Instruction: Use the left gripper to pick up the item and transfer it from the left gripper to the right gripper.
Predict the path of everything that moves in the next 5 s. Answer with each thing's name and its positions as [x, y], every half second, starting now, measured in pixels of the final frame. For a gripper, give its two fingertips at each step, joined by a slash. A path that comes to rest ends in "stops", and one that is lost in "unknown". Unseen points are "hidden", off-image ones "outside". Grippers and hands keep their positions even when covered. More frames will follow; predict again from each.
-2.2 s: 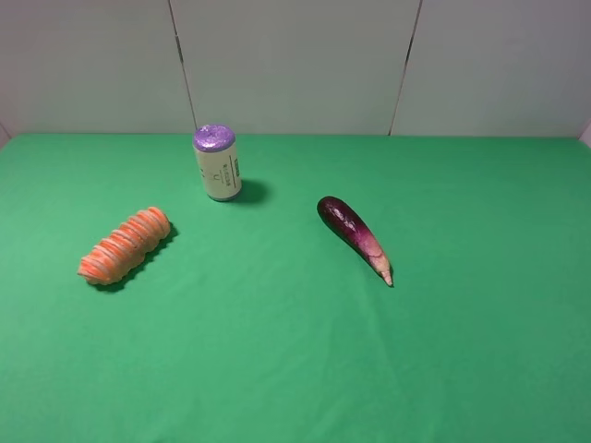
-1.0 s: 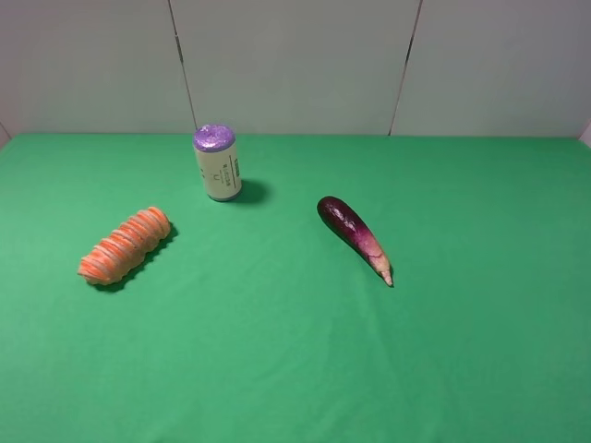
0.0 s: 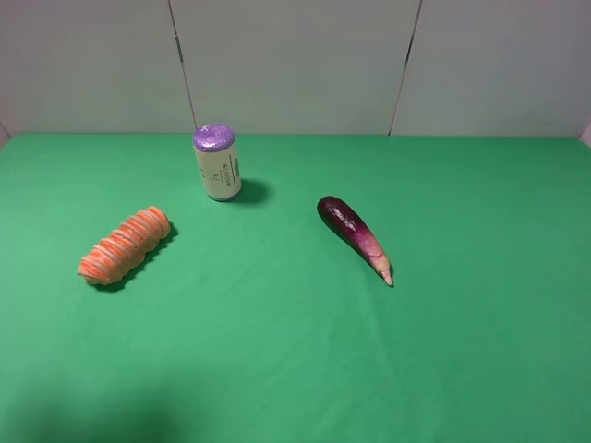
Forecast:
orange spiral bread roll: [125, 246] [125, 246] [125, 246] [125, 246] [125, 246] [125, 246] [124, 244] [116, 230] [84, 200] [58, 179] [64, 168]
left gripper: outside [40, 241]/[1, 217] [73, 256]/[27, 229] [105, 270]/[53, 240] [138, 284]/[79, 252] [127, 273]/[100, 249] [123, 268]/[103, 246] [114, 255]/[93, 233] [79, 231]/[55, 204] [47, 214]/[22, 185] [46, 206]/[23, 175]

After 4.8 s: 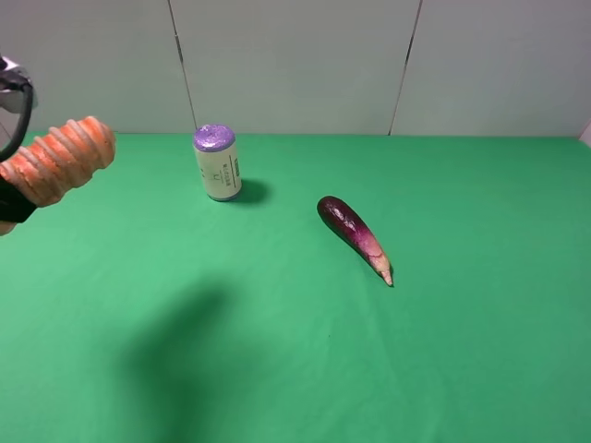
orange spiral bread roll: [46, 175] [103, 153] [183, 155] [267, 168] [355, 159] [391, 152] [400, 149] [407, 146] [406, 144] [406, 144] [406, 150]
left gripper: [30, 213]/[6, 183] [83, 191]/[61, 160] [165, 187]/[148, 155] [249, 193]/[236, 162] [333, 183]/[323, 152] [371, 181]/[360, 148] [377, 176]/[367, 143] [382, 172]/[372, 139] [382, 172]/[372, 139] [385, 175]/[372, 136] [397, 192]/[371, 118]
right gripper: outside outside [475, 113]/[533, 139] [451, 133]/[506, 153] [436, 137]/[488, 156] [429, 125]/[473, 148] [420, 127]/[463, 147] [411, 130]/[452, 146] [406, 137]/[438, 143] [412, 143]/[427, 140] [416, 145]/[430, 142]

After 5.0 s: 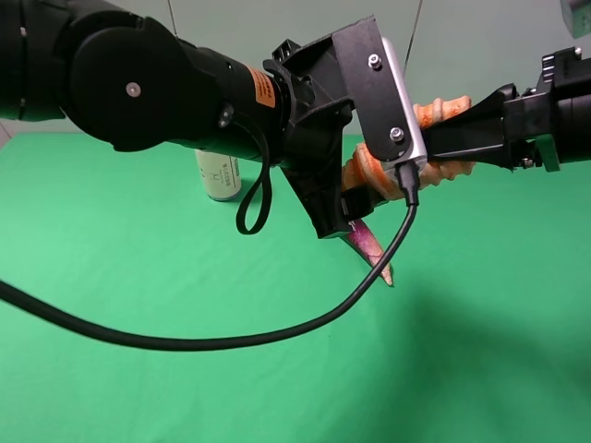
orange spiral bread roll: [406, 150] [401, 151] [398, 151] [399, 153] [401, 154] [402, 155] [402, 155] [403, 157] [405, 160] [435, 142] [444, 156]
left gripper: [397, 192]/[371, 118] [383, 178]/[352, 84] [316, 187]/[274, 77] outside outside outside outside outside outside outside outside
right gripper: [416, 145]/[430, 142] [415, 145]/[430, 142] [415, 145]/[429, 142] [415, 146]/[430, 143] [416, 149]/[431, 145] [416, 150]/[431, 146] [416, 150]/[431, 146] [416, 150]/[431, 147] [418, 154]/[433, 151] [443, 135]/[457, 137] [447, 147]/[464, 149]

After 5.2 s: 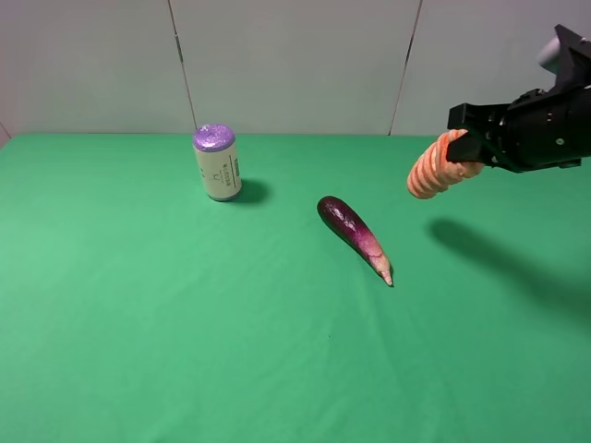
orange spiral bread roll: [446, 163] [435, 161] [441, 177] [446, 187] [451, 189] [466, 211] stops
right gripper: [447, 153]/[465, 155] [436, 151]/[456, 155] [446, 169]/[466, 173] [450, 180]/[482, 189] [445, 175]/[501, 195] [462, 141]/[523, 160] [484, 122]/[551, 142] [499, 124]/[571, 142] outside outside outside

